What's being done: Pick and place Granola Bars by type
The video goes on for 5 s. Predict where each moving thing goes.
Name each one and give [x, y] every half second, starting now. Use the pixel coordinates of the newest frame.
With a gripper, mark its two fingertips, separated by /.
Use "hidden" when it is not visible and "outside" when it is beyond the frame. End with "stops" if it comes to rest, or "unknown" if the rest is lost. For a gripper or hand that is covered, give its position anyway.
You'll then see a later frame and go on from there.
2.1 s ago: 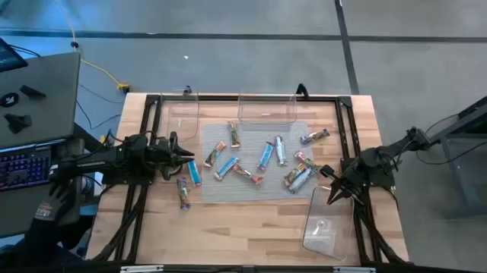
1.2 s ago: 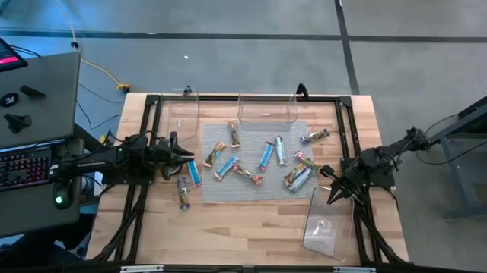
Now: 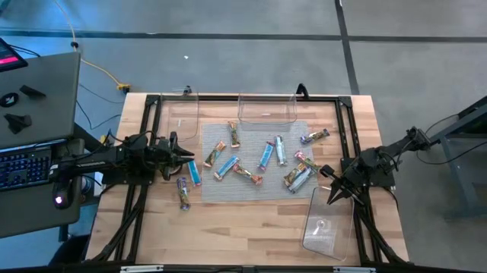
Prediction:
robot's left gripper: [194, 156]/[194, 160] [194, 156]/[194, 160] [194, 156]/[194, 160] [194, 155]/[194, 159] [194, 155]/[194, 159] [194, 155]/[194, 159] [194, 155]/[194, 159] [194, 155]/[194, 158] [194, 157]/[193, 161] [194, 145]/[194, 149] [191, 136]/[191, 140]
robot's right gripper: [329, 204]/[329, 204] [329, 204]/[329, 204] [329, 204]/[329, 204] [329, 204]/[329, 204] [329, 204]/[329, 204] [329, 204]/[329, 204] [329, 204]/[329, 204] [329, 204]/[329, 204] [328, 203]/[328, 203] [320, 192]/[320, 192] [317, 168]/[317, 168]

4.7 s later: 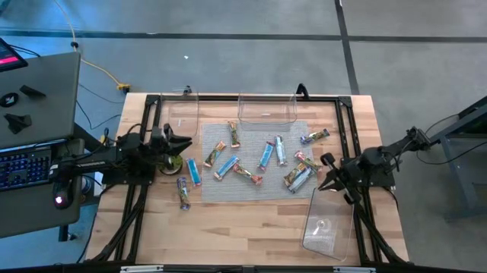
robot's left gripper: [192, 139]/[192, 143] [191, 137]/[192, 141] [191, 136]/[192, 139] [191, 135]/[192, 139] [187, 128]/[188, 131] [178, 117]/[179, 120] [186, 106]/[191, 114] [196, 109]/[200, 118] stops
robot's right gripper: [319, 189]/[319, 189] [316, 162]/[316, 162] [328, 146]/[328, 146] [358, 125]/[358, 125] [335, 108]/[336, 107] [312, 137]/[316, 129] [311, 150]/[316, 143] [317, 138]/[324, 133] [319, 131]/[327, 130] [318, 133]/[323, 132] [321, 133]/[321, 133]

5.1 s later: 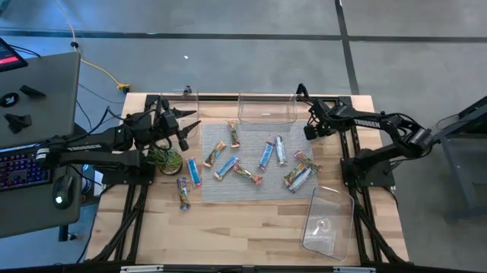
nut granola bar with dark blue ends: hidden hidden [309, 131] [307, 131] [306, 131] [305, 130] [305, 131] [306, 133] hidden [296, 114] [278, 111]
robot's right gripper: [320, 133]/[321, 133] [307, 119]/[307, 119] [300, 123]/[301, 122] [303, 135]/[307, 128] [301, 142]/[303, 135] [304, 133]/[305, 126] [306, 141]/[306, 134] [305, 141]/[305, 140] [310, 141]/[310, 141] [285, 113]/[285, 113] [266, 96]/[266, 96]

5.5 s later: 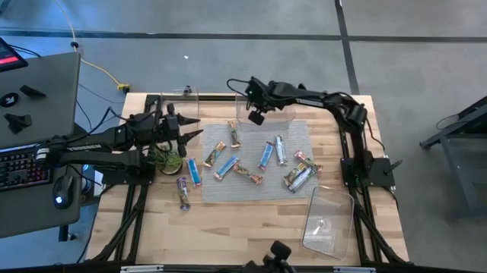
nut granola bar with dark blue ends: [183, 193] [183, 193] [183, 193] [183, 193] [183, 193] [183, 193] [183, 193] [184, 193] [186, 189] [207, 163] [232, 131]
robot's left gripper: [201, 121]/[203, 130] [201, 121]/[203, 130] [201, 133]/[203, 140] [206, 149]/[206, 154] [179, 176]/[177, 181] [182, 195]/[179, 200] [183, 192]/[181, 197] [185, 194]/[183, 198] [189, 199]/[189, 199] [212, 173]/[212, 173] [240, 122]/[240, 122]
robot's right gripper: [261, 106]/[261, 106] [264, 112]/[265, 111] [260, 112]/[263, 108] [253, 114]/[256, 109] [250, 127]/[252, 121] [249, 128]/[251, 123] [249, 128]/[251, 123] [249, 128]/[251, 123] [249, 128]/[251, 123] [263, 136]/[265, 131] [287, 141]/[289, 135]

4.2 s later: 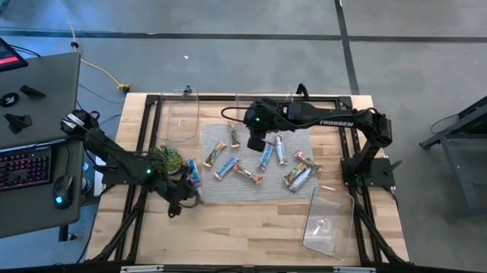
nut granola bar with dark blue ends: [192, 182] [217, 150] [242, 119] [256, 110] [250, 116] stops
robot's left gripper: [198, 193]/[198, 193] [222, 146]/[222, 146] [248, 110]/[248, 110] [259, 106]/[259, 106] [256, 108]/[256, 109] [258, 105]/[259, 108] [248, 98]/[249, 101] [229, 105]/[230, 107] [212, 107]/[212, 107] [206, 119]/[206, 119] [209, 117]/[209, 118]
robot's right gripper: [250, 129]/[251, 124] [275, 139]/[278, 134] [291, 134]/[294, 130] [300, 125]/[303, 121] [301, 133]/[304, 129] [300, 141]/[302, 137] [291, 181]/[291, 177] [294, 186]/[294, 182] [287, 187]/[287, 183] [291, 189]/[289, 180] [296, 188]/[295, 181]

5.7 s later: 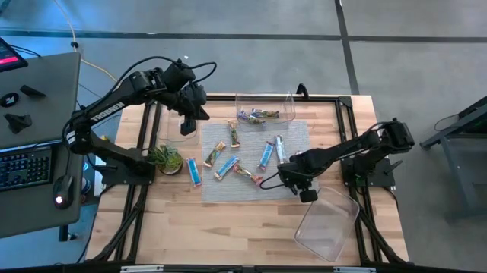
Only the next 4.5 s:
silver and blue granola bar: hidden hidden hidden [283, 192] [284, 191] [285, 191] [283, 190] [280, 176] [278, 149] [277, 122]
robot's right gripper: [298, 185]/[298, 185] [295, 186]/[295, 186] [269, 177]/[269, 177] [271, 188]/[271, 183] [278, 195]/[278, 186] [286, 195]/[286, 188] [282, 196]/[282, 195] [259, 159]/[259, 157] [274, 107]/[275, 106] [278, 114]/[279, 112]

